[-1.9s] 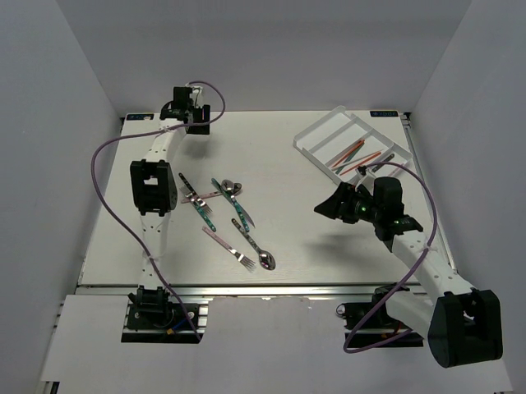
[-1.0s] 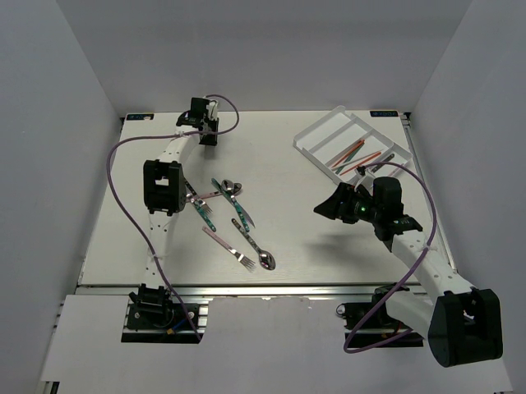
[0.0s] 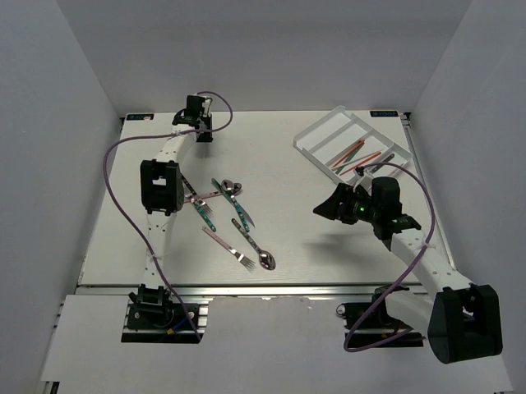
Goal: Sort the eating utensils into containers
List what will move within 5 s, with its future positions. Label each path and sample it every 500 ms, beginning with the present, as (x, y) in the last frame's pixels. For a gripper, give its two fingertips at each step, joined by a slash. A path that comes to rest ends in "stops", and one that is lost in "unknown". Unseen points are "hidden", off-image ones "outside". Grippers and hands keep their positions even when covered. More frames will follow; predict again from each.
white chopstick: (204, 154) (204, 154) (204, 154) (204, 152) (207, 152) (220, 156) (251, 164) (268, 170) (328, 165) (357, 158) (360, 158)
robot's left gripper: (202, 140)/(209, 140) (207, 143)/(207, 143) (206, 144)/(206, 144) (205, 145)/(205, 145) (208, 136)/(208, 136) (222, 130)/(222, 130) (255, 147)/(255, 147) (256, 154)/(267, 150) (189, 166)/(216, 159) (185, 205)/(213, 204) (185, 203)/(213, 203)
robot's right gripper: (314, 210)/(325, 212) (313, 210)/(324, 213) (313, 210)/(324, 212) (313, 210)/(324, 212) (312, 210)/(323, 212) (286, 201)/(299, 201) (258, 175)/(270, 175) (258, 177)/(258, 177) (323, 159)/(323, 159) (360, 148)/(360, 148) (356, 148)/(364, 156)

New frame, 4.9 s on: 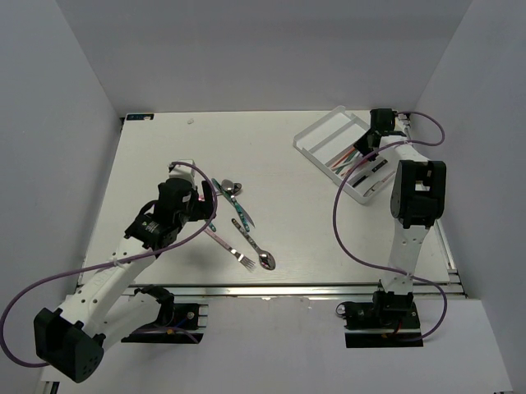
teal-handled spoon: (236, 205) (236, 205) (236, 205) (236, 205) (236, 204) (247, 187) (297, 158) (337, 145) stops
robot's left gripper: (185, 203)/(213, 203) (170, 205)/(199, 200) (153, 205)/(182, 196) (157, 206)/(186, 197) (160, 205)/(188, 198) (160, 205)/(189, 197) (161, 205)/(189, 198) (163, 205)/(192, 198) (164, 205)/(193, 198) (164, 205)/(193, 199) (157, 204)/(186, 196)
robot's right gripper: (357, 150)/(363, 155) (315, 136)/(336, 144) (243, 199)/(254, 195) (234, 204)/(241, 202) (235, 208)/(238, 207) (242, 200)/(243, 199) (315, 143)/(316, 143) (330, 141)/(331, 141) (339, 144)/(340, 145) (311, 123)/(325, 131) (237, 228)/(249, 220)

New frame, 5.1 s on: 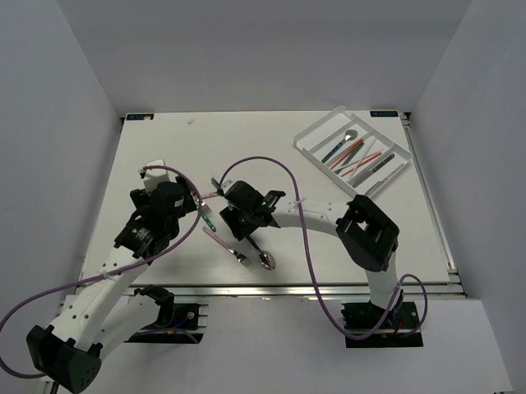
dark-handled spoon: (253, 244) (254, 244) (275, 189) (326, 146) (337, 143) stops
teal-handled knife: (233, 203) (233, 203) (233, 203) (233, 203) (233, 203) (233, 203) (233, 203) (233, 203) (234, 202) (242, 196) (308, 157)
robot's right gripper: (236, 235)/(246, 227) (245, 237)/(246, 236) (251, 210)/(252, 209) (352, 122)/(353, 123) (346, 128)/(350, 132) (332, 102)/(352, 114) (235, 194)/(251, 187) (219, 193)/(225, 189) (222, 195)/(225, 193) (229, 198)/(230, 197) (315, 129)/(317, 129)

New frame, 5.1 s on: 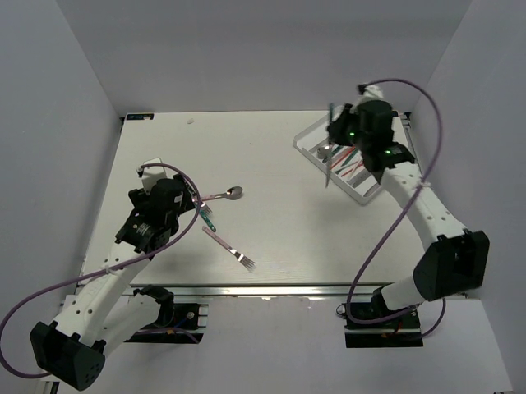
teal-handled knife: (330, 145) (381, 170) (382, 177) stops
pink-handled fork: (229, 249) (229, 249) (229, 249) (229, 249) (229, 249) (229, 249) (229, 247) (242, 193) (333, 122) (323, 114) (321, 120)
robot's left gripper: (153, 205)/(181, 195) (155, 204)/(183, 195) (156, 204)/(184, 195) (156, 204)/(185, 195) (144, 208)/(171, 195) (127, 208)/(153, 190) (132, 207)/(159, 190) (132, 206)/(160, 190) (134, 206)/(162, 190) (138, 204)/(165, 190) (139, 204)/(167, 190)
robot's right gripper: (327, 128)/(328, 128) (399, 152)/(400, 154) (393, 156)/(395, 159) (382, 143)/(394, 155) (255, 179)/(273, 172) (212, 241)/(224, 227) (220, 243)/(220, 243) (232, 178)/(232, 178) (337, 118)/(337, 118) (328, 109)/(328, 109) (327, 116)/(328, 116)

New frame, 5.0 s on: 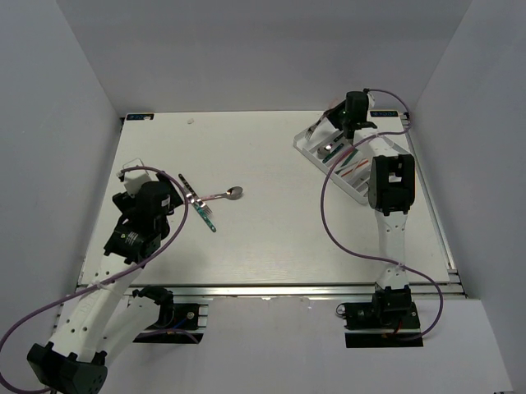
pink-handled fork: (321, 119) (321, 135) stops
teal-handled fork: (198, 209) (198, 209) (198, 209) (198, 209) (198, 209) (197, 209) (211, 204) (229, 195) (244, 187) (283, 155) (324, 121)
robot's left gripper: (139, 204)/(167, 190) (140, 203)/(168, 190) (171, 206)/(195, 193) (187, 198)/(197, 190) (190, 208)/(196, 204) (192, 210)/(196, 207) (193, 209)/(195, 207) (228, 191)/(230, 190) (241, 189)/(243, 189) (185, 160)/(210, 148) (167, 190)/(195, 182)
robot's right gripper: (327, 114)/(327, 114) (323, 112)/(334, 126) (312, 112)/(329, 122) (306, 182)/(323, 189) (302, 185)/(318, 191) (300, 185)/(316, 191) (274, 195)/(286, 195) (231, 215)/(245, 209) (239, 204)/(239, 204) (290, 156)/(291, 156) (318, 125)/(319, 126)

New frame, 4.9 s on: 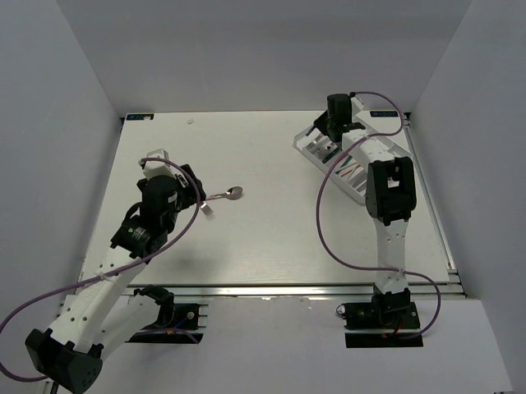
teal-handled fork: (323, 119) (326, 126) (329, 131) stops
dark-handled fork: (196, 195) (196, 195) (196, 195) (196, 195) (196, 195) (196, 195) (197, 188) (220, 152) (304, 135) (326, 133) (319, 131)
robot's left gripper: (171, 190)/(199, 181) (162, 190)/(190, 181) (158, 193)/(186, 182) (131, 203)/(158, 185) (137, 202)/(165, 187) (139, 202)/(167, 188) (140, 202)/(168, 188) (142, 201)/(170, 188) (146, 202)/(175, 189) stops
robot's right gripper: (317, 123)/(317, 123) (317, 130)/(319, 133) (308, 114)/(320, 125) (209, 172)/(224, 166) (193, 200)/(203, 193) (193, 195)/(198, 191) (193, 193)/(195, 192) (225, 133)/(227, 133) (339, 116)/(340, 118) (324, 130)/(326, 132) (317, 112)/(327, 126)

